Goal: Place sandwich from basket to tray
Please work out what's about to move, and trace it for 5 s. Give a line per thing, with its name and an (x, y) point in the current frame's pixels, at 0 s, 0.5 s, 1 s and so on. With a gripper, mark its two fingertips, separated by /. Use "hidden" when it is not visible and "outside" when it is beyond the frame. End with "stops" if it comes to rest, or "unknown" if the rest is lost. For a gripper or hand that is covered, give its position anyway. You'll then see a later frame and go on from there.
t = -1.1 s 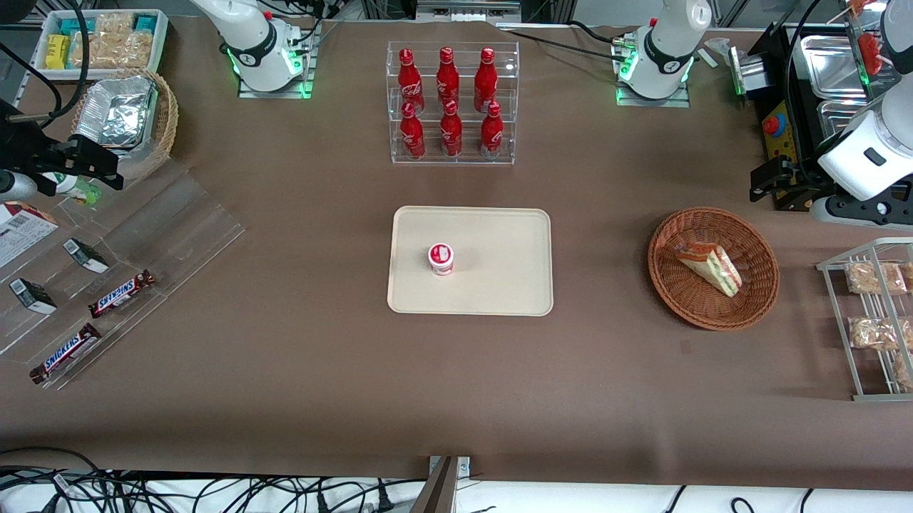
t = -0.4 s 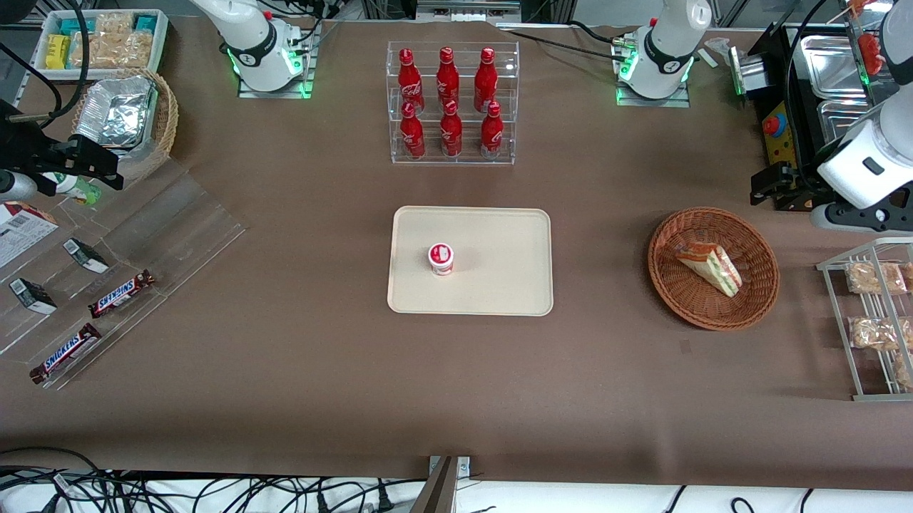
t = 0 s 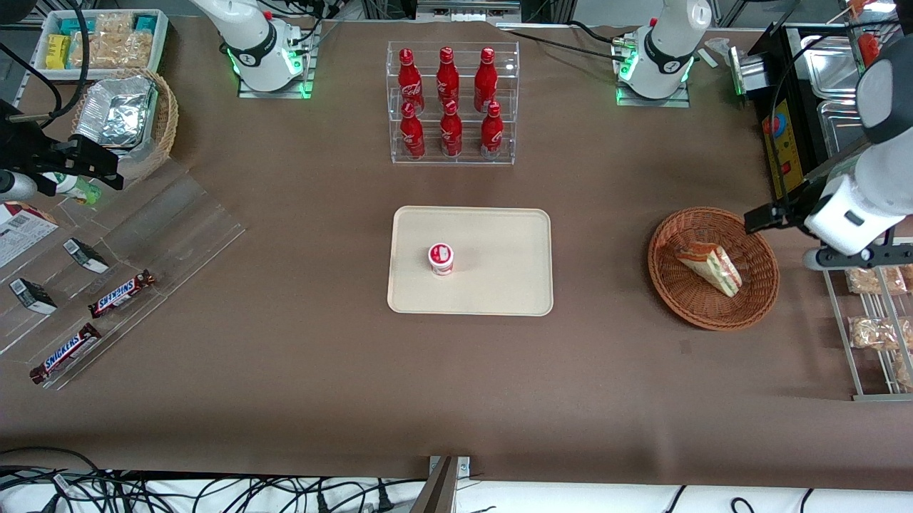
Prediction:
wrapped triangular sandwich: (712, 266) (712, 266) (712, 266) (712, 266) (712, 266) (712, 266) (721, 268) (738, 268) (717, 261) (668, 254) (606, 244)
gripper: (749, 228)/(802, 226) (724, 261)/(768, 247) (715, 269)/(751, 248) (713, 272)/(743, 248) (700, 276)/(725, 250) (698, 269)/(721, 248) (704, 265)/(713, 257) (735, 255)/(743, 251) (728, 251)/(738, 248) (665, 237)/(675, 236) (602, 222)/(612, 223)

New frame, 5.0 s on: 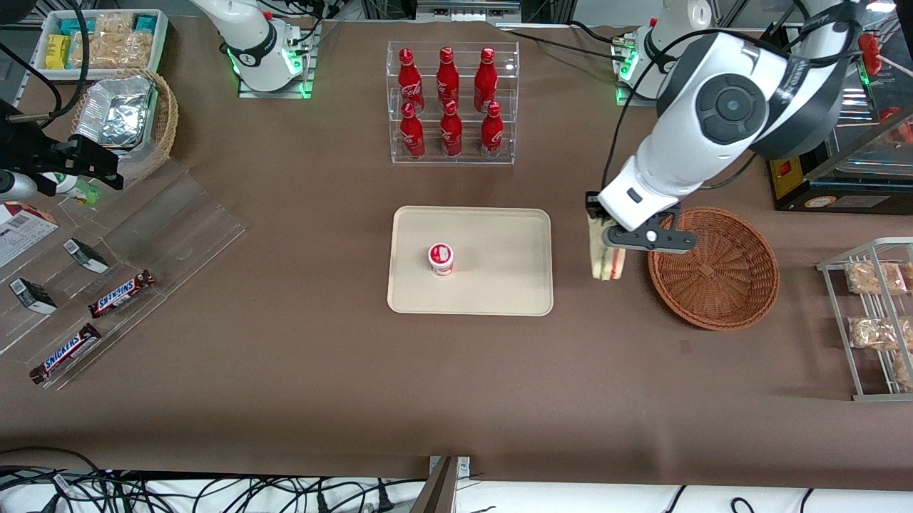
wrapped triangular sandwich: (606, 244) (544, 242) (519, 248) stops
gripper: (602, 222)/(612, 223) (540, 218)/(549, 219) (515, 231)/(524, 232) (512, 237)/(520, 238) (512, 235)/(520, 236) (511, 237)/(519, 238) (504, 237)/(525, 239) (510, 246)/(552, 245) (558, 265)/(606, 256) (626, 273)/(675, 261) (670, 260)/(722, 251)

